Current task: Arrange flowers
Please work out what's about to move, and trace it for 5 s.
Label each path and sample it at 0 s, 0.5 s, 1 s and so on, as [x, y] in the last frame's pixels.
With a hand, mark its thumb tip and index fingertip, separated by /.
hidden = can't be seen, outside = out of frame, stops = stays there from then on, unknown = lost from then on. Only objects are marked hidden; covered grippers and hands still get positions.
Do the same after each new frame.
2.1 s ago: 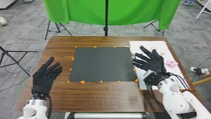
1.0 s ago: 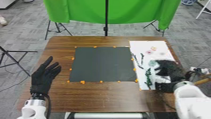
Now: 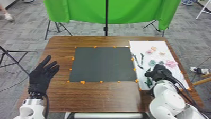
leafy green sprig: [148, 79] [148, 79] [148, 79] [146, 76] [111, 68] hidden hidden [88, 73] stops
left hand: [52, 68]/[50, 56] [51, 67]/[49, 55] [50, 67]/[48, 55] [50, 67]/[47, 55] [47, 66]/[44, 54] [50, 60]/[48, 48] [59, 56]/[58, 42] [61, 55]/[61, 41] [54, 60]/[52, 47] [47, 66]/[45, 53] [46, 68]/[44, 55]
right hand: [145, 75]/[153, 70] [143, 78]/[148, 72] [143, 79]/[146, 74] [144, 72]/[147, 69] [107, 60]/[110, 56] [86, 67]/[88, 63] [85, 72]/[87, 68] [84, 71]/[89, 65] [82, 64]/[90, 58] [116, 51]/[127, 46] [152, 55]/[163, 51]

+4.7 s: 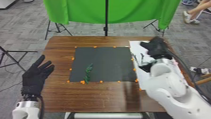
thin branching sprig with buds: hidden hidden [172, 80] [172, 80] [173, 76] [140, 63] [119, 70] [101, 75] [101, 72] stops
left hand: [46, 68]/[44, 55] [46, 68]/[43, 56] [46, 68]/[43, 56] [46, 68]/[44, 55] [45, 67]/[42, 55] [44, 67]/[41, 55] [45, 67]/[42, 54] [46, 66]/[43, 53] [47, 64]/[45, 52] [49, 64]/[46, 52] [49, 64]/[47, 52]
right hand: [140, 44]/[151, 40] [160, 62]/[170, 58] [174, 78]/[184, 73] [171, 80]/[179, 76] [172, 77]/[177, 73] [138, 64]/[142, 59] [118, 69]/[120, 64] [101, 72]/[102, 68] [99, 71]/[101, 67] [99, 72]/[101, 68] [98, 71]/[101, 66]

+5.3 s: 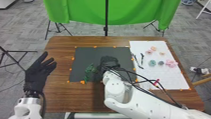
dark green V-shaped sprig: [138, 61] [138, 61] [138, 61] [138, 61] hidden [140, 59] [134, 58] [122, 71] stops
left hand: [49, 64]/[47, 52] [48, 67]/[45, 55] [47, 68]/[44, 56] [47, 69]/[44, 56] [47, 68]/[44, 56] [47, 68]/[44, 56] [46, 68]/[43, 56] [45, 68]/[42, 56] stops
right hand: [97, 68]/[102, 62] [129, 54]/[136, 49] [142, 55]/[149, 50] [136, 61]/[141, 56] [136, 61]/[138, 57] [137, 60]/[140, 56] [132, 57]/[135, 52] [119, 72]/[122, 67] [120, 73]/[124, 68] [124, 68]/[132, 61] [140, 66]/[147, 59]

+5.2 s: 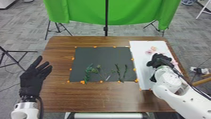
left hand: [44, 68]/[41, 56] [44, 68]/[40, 56] [44, 68]/[40, 56] [43, 61]/[39, 48] [44, 56]/[40, 42] [42, 58]/[38, 44] [42, 67]/[38, 55] [44, 70]/[40, 58] stops
right hand: [147, 65]/[153, 59] [141, 63]/[145, 58] [136, 62]/[138, 58] [80, 62]/[80, 58] [77, 68]/[75, 63] [75, 75]/[75, 69] [76, 60]/[82, 51] [129, 39]/[135, 34] [150, 56]/[156, 51] [158, 63]/[163, 59] [159, 64]/[162, 60]

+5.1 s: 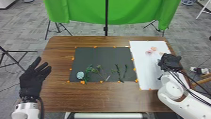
small grey-blue flower: hidden [120, 52] [88, 55] [87, 61] [87, 62] stops
large pink flower: hidden [171, 63] [171, 63] [171, 63] hidden hidden hidden hidden hidden hidden [91, 60]
left hand: [44, 69]/[40, 57] [42, 68]/[38, 56] [43, 63]/[40, 51] [44, 60]/[41, 47] [44, 63]/[40, 51] [43, 67]/[39, 54] [43, 68]/[39, 56] [43, 68]/[39, 56] [43, 68]/[39, 57] [44, 68]/[40, 56] [45, 67]/[41, 55]
right hand: [159, 64]/[161, 60] [121, 55]/[122, 51] [90, 57]/[88, 52] [92, 60]/[90, 55] [112, 48]/[114, 42] [132, 36]/[137, 29] [147, 43]/[152, 38] [159, 56]/[164, 51] [164, 62]/[167, 58] [118, 62]/[119, 57] [90, 63]/[89, 58]

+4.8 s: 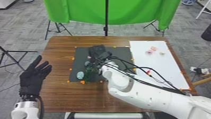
large pink flower: [92, 59] [90, 62] hidden hidden hidden hidden [94, 69] stops
right hand: [91, 61]/[91, 56] [88, 65]/[87, 59] [89, 68]/[88, 62] [90, 70]/[89, 64] [90, 69]/[90, 62] [91, 68]/[90, 60] [101, 63]/[101, 56] [125, 54]/[128, 48] [140, 48]/[144, 44] [139, 49]/[142, 45] [139, 50]/[141, 45]

